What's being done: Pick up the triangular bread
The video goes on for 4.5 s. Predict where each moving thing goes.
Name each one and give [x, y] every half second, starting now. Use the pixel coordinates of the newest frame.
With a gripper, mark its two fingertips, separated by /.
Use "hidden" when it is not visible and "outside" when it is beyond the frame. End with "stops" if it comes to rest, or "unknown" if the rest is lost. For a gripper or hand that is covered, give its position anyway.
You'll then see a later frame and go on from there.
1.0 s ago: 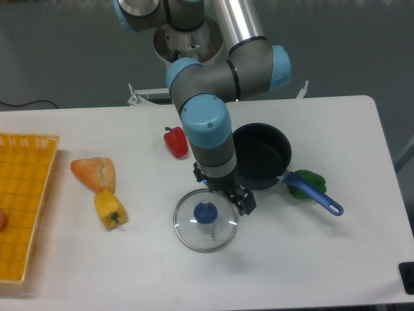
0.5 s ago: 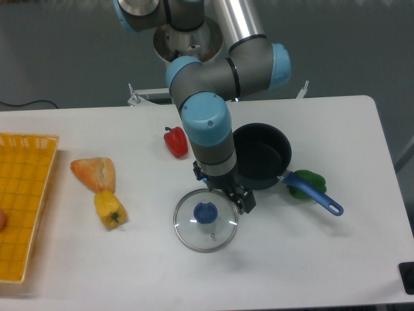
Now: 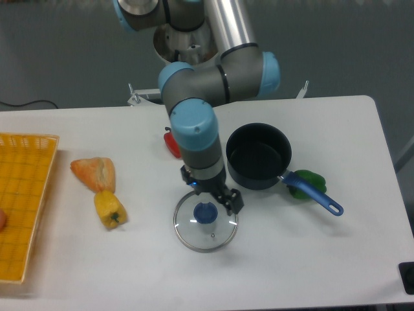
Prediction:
triangular bread: [96, 173] [96, 173] [96, 173] [96, 173] [96, 173] [97, 174] [98, 174] [101, 172] [111, 173] [140, 174]
gripper: [236, 212]/[207, 193] [190, 208]/[160, 192] [133, 198]/[108, 180] [105, 195]/[83, 175] [100, 186]/[81, 166] [103, 182]/[85, 161] [101, 179]/[93, 170] [103, 176]/[98, 170] [115, 176]/[109, 170] [145, 175]/[138, 168]

